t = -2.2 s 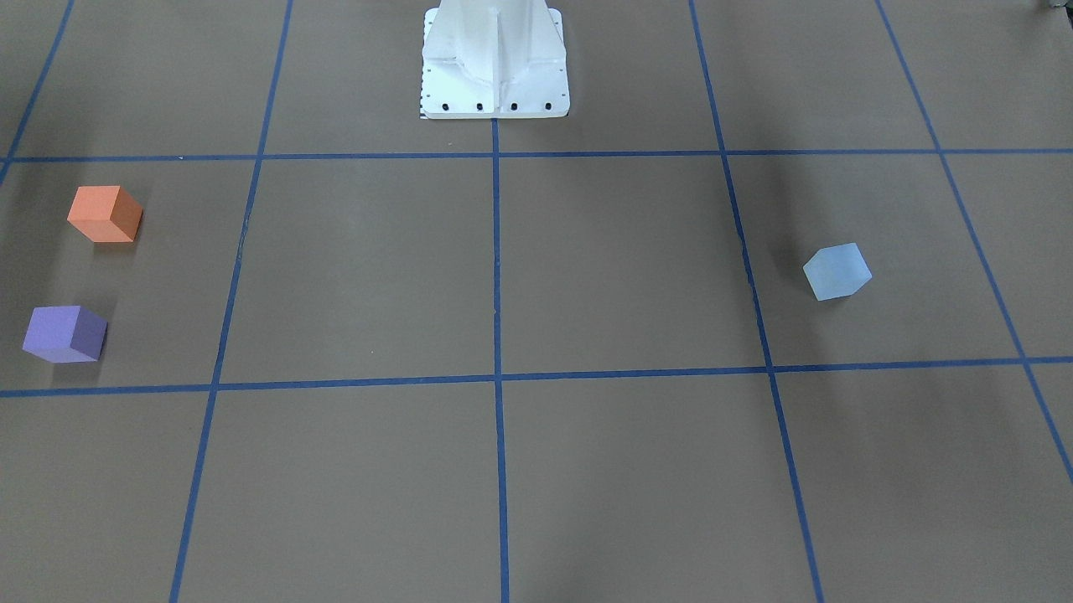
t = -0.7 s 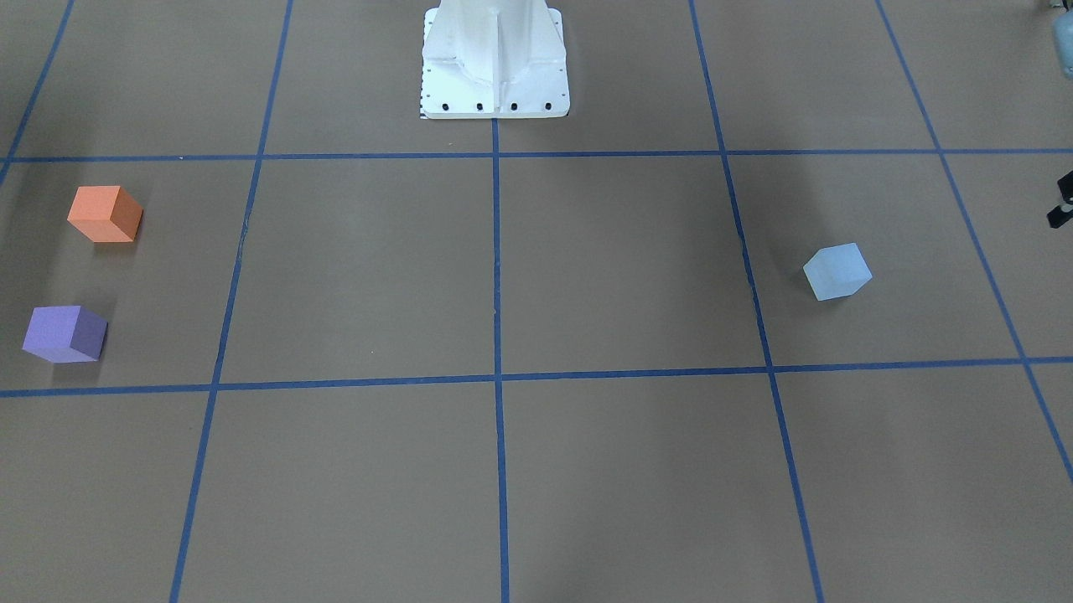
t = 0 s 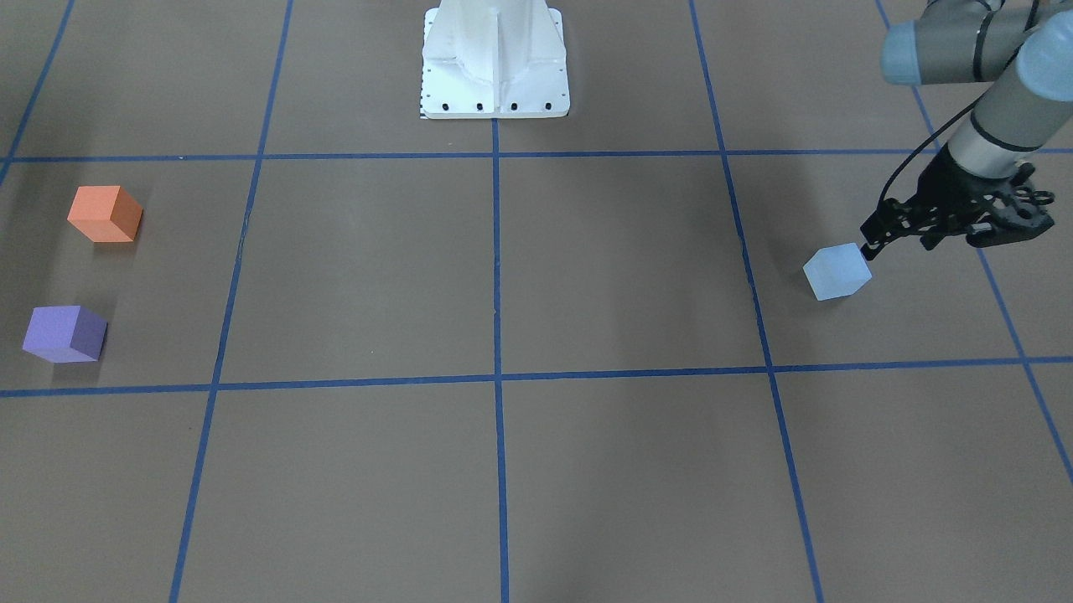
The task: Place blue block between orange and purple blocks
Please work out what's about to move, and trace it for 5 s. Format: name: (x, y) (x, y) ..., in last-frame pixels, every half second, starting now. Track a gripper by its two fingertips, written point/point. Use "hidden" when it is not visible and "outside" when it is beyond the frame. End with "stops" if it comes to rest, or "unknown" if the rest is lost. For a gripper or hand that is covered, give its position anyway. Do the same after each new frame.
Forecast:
light blue block: (837, 271) (837, 271) (838, 271) (840, 271) (821, 271) (745, 270) (671, 270) (605, 286) (540, 301) (502, 309) (500, 309)
robot's left gripper: (926, 249)/(869, 257) (887, 258)/(832, 267) (877, 264)/(822, 272) (873, 273)/(820, 279) (859, 278)/(825, 281) (816, 277)/(783, 281) (695, 272)/(660, 275) (571, 289)/(535, 291) (526, 310)/(491, 311) (519, 312)/(484, 312) (524, 307)/(474, 306)

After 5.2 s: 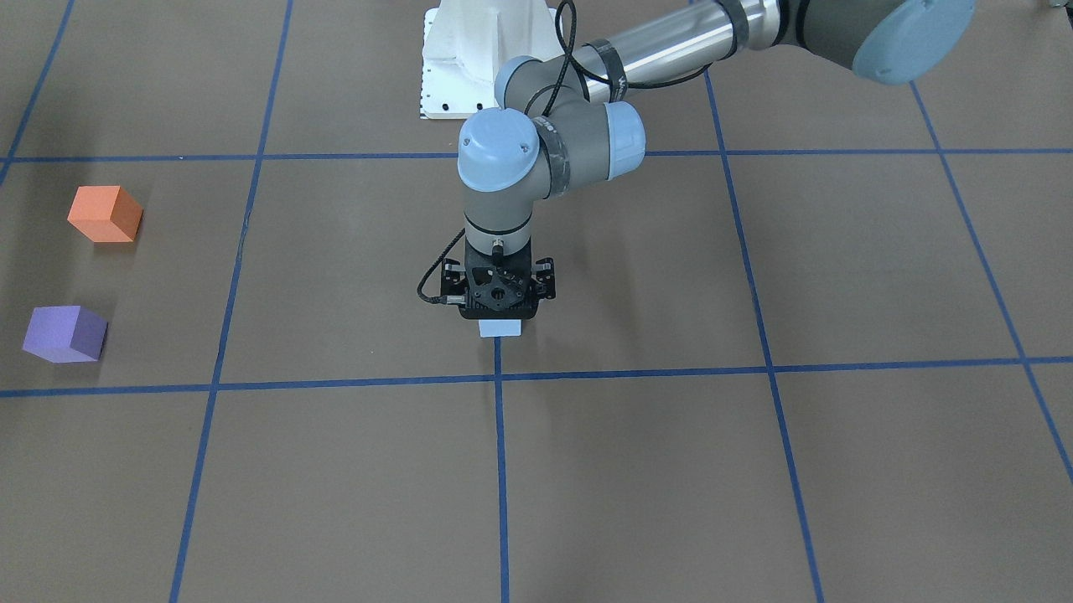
light blue block: (500, 308) (500, 308) (500, 308) (500, 308) (500, 308) (500, 308) (500, 308) (502, 309) (505, 309) (504, 303) (449, 287)
robot's left gripper: (529, 308)/(469, 307) (558, 312)/(492, 311) (663, 287)/(595, 283) (768, 260)/(700, 255) (900, 260)/(827, 251) (972, 260)/(895, 250) stops
robot's right gripper: outside outside (113, 273)/(36, 280) (340, 248)/(258, 250) (479, 263)/(406, 266) (525, 289)/(459, 294) (524, 301)/(462, 305) (527, 308)/(467, 314) (532, 313)/(474, 319) (530, 315)/(493, 319) (489, 292)/(448, 294)

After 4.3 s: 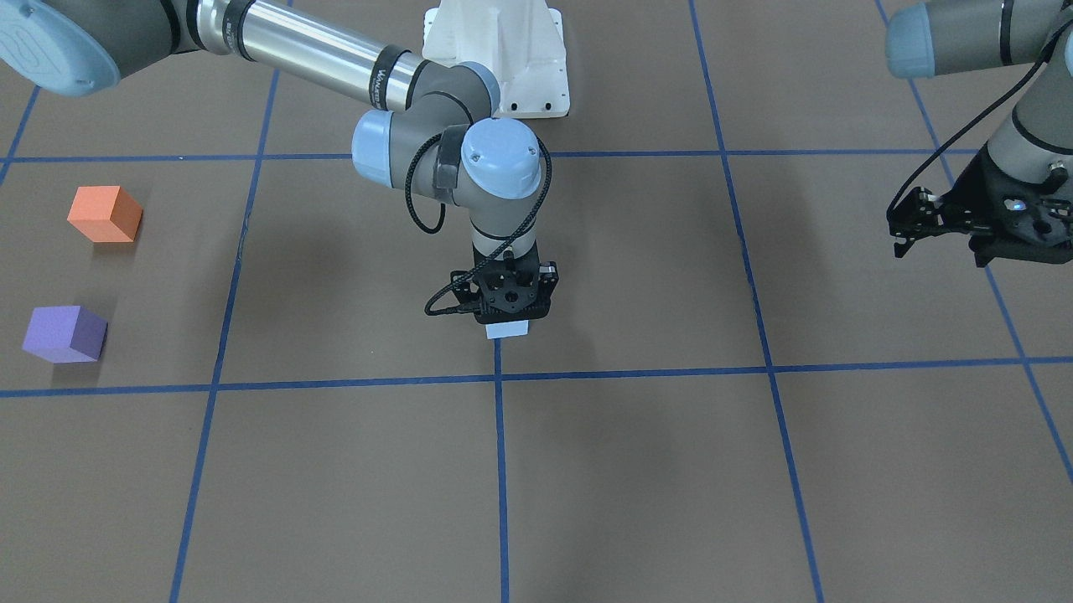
light blue block: (506, 310) (500, 295) (362, 275) (207, 255) (128, 252) (91, 258) (65, 259) (58, 255) (67, 263) (77, 272) (83, 274)
robot's right gripper: (529, 318)/(488, 322) (525, 303)/(486, 306) (394, 280)/(350, 283) (234, 257)/(188, 261) (125, 242)/(80, 247) (98, 255)/(56, 258) (85, 266)/(44, 269) (79, 259)/(39, 261) (83, 274)/(44, 277) (94, 279)/(56, 283) (112, 278)/(75, 282)

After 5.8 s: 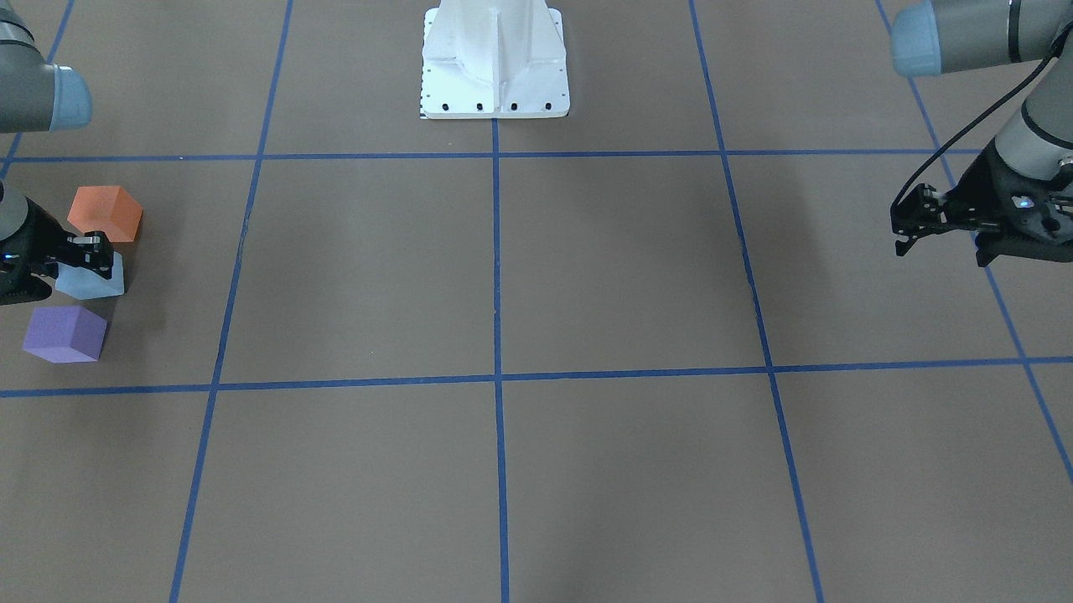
robot's left gripper: (977, 263)/(900, 252) (976, 263)/(899, 252) (988, 263)/(910, 251) outside/(1007, 240) outside/(1044, 227) outside outside stops
robot's right gripper: (110, 276)/(73, 280) (119, 272)/(55, 279) (89, 274)/(19, 281) (22, 283)/outside outside outside outside outside outside outside outside

